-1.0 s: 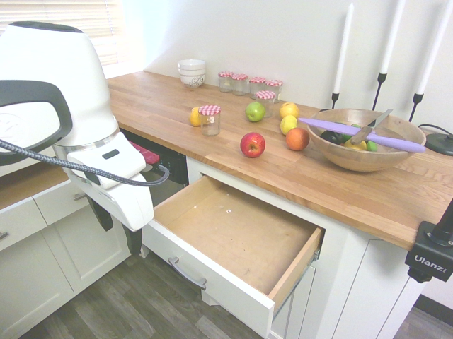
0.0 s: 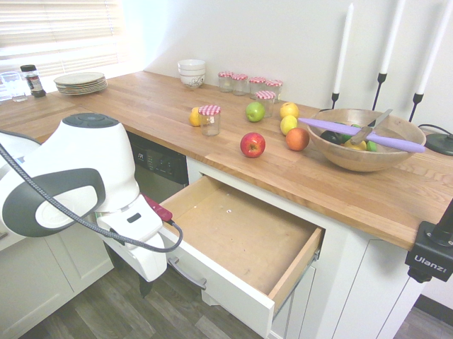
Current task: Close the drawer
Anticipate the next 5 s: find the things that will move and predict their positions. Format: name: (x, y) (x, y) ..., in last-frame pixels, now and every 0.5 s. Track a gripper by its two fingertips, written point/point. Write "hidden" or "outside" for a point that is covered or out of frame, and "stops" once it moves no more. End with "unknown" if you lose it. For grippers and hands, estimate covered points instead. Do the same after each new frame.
white wooden drawer with metal handle: (229, 249) (229, 249) (229, 249) (229, 249) (231, 248) (237, 244) (247, 235) (253, 229) (257, 225) (259, 223) (260, 222)
gripper: (214, 138)/(212, 126) (214, 159)/(213, 147) (224, 165)/(222, 153) (228, 164)/(226, 157) (233, 163)/(232, 161) (247, 163)/(247, 163) (263, 161)/(263, 161) (277, 159)/(277, 159) (289, 149)/(289, 149) (285, 146)/(285, 146) (281, 156)/(281, 156)

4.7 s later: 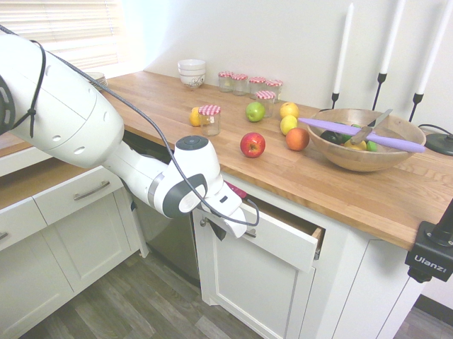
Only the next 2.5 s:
gripper: (280, 149)/(280, 149) (286, 159)/(286, 159) (301, 154)/(301, 154) (303, 153)/(303, 153) (288, 149)/(288, 149) (258, 151)/(258, 151)

